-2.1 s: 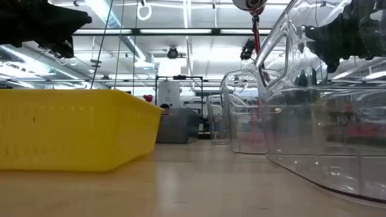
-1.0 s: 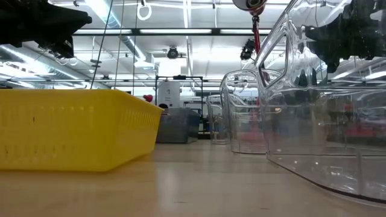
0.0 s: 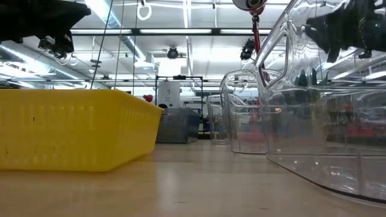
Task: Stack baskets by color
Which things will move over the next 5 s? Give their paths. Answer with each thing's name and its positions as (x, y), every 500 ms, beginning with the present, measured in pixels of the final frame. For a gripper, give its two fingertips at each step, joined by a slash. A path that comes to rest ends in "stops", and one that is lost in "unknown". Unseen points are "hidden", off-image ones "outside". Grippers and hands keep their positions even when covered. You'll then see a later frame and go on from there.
clear plastic bin: (341, 112) (341, 112) (341, 112) (341, 112) (341, 112) (341, 112) (341, 112) (341, 112) (341, 112) (339, 104) (337, 91)
robot's left gripper: (88, 10)/(87, 8) outside outside outside outside outside outside outside outside stops
robot's right gripper: (299, 25)/(297, 34) (304, 8)/(301, 19) (281, 31)/(282, 38) (278, 54)/(279, 59) (288, 61)/(285, 69) (309, 36)/(297, 49) outside/(353, 8) outside outside outside outside

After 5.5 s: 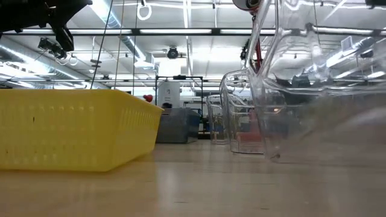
clear plastic bin: (335, 78) (323, 36) (317, 12) (315, 20) (314, 33) (317, 63) (317, 80) (317, 96) (317, 102) (317, 102) (320, 98)
robot's right gripper: outside outside outside outside (310, 49)/(310, 49) (313, 72)/(312, 72) (324, 89)/(317, 90) (317, 55)/(304, 65) (267, 77)/(265, 79) (244, 91)/(242, 92) (239, 99)/(236, 101)

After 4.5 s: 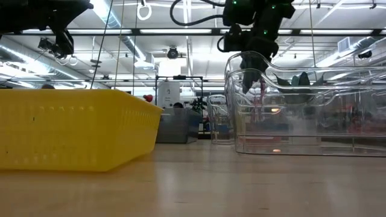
clear plastic bin: (317, 102) (320, 98) stops
clear plastic bin: (265, 122) (265, 122) (265, 122) (265, 122) (266, 118) (266, 112) (266, 107) (262, 78) (271, 46) (293, 31) (313, 23)
robot's right gripper: (244, 91)/(242, 92) (239, 99)/(236, 101) (240, 101)/(238, 101) (244, 108)/(242, 109) (248, 120)/(246, 120) (254, 121)/(254, 121) (249, 103)/(249, 103) (247, 73)/(247, 73) (251, 30)/(251, 30) (273, 2)/(272, 3) outside

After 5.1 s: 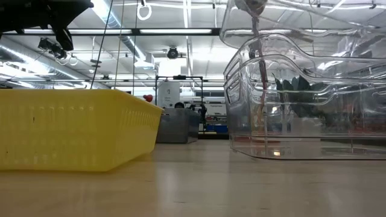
clear plastic bin: (320, 95) (325, 94) (330, 93) stops
clear plastic bin: (320, 116) (325, 115) (330, 114) stops
clear plastic bin: (317, 21) (323, 38) (329, 55) (330, 71) stops
robot's left gripper: (90, 1)/outside (91, 2)/outside (91, 3)/outside (91, 3)/outside (91, 3)/outside (86, 3)/outside outside outside (84, 29)/(76, 17) (54, 21)/(41, 5) outside
robot's right gripper: outside (326, 27)/(326, 27) (375, 43)/(365, 47) (380, 24)/(352, 41) outside/(304, 19) outside outside outside outside outside outside

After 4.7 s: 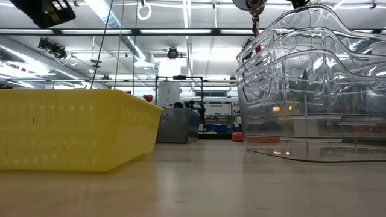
yellow slotted basket: hidden hidden hidden hidden hidden hidden (87, 28) (77, 44) (67, 59) (65, 90) (65, 119)
robot's left gripper: (37, 17)/outside outside outside outside outside outside outside (24, 55)/(23, 55) (35, 65)/(33, 64) (53, 64)/(25, 49) (76, 32)/(66, 29)

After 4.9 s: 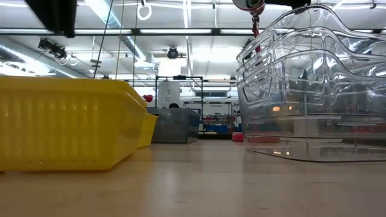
yellow slotted basket: (113, 129) (113, 129) (113, 129) (115, 119) (120, 95) (115, 57) (77, 25) (64, 69) (65, 100) (65, 105) (65, 105)
robot's left gripper: (71, 35)/(58, 31) (57, 76)/(46, 77) (74, 101)/(60, 103) (69, 123)/(61, 126) (77, 100)/(76, 100) (87, 49)/(86, 49) (60, 33)/(59, 33) (64, 57)/(63, 58) (72, 62)/(52, 66) (85, 73)/(48, 71) (89, 90)/(80, 91)

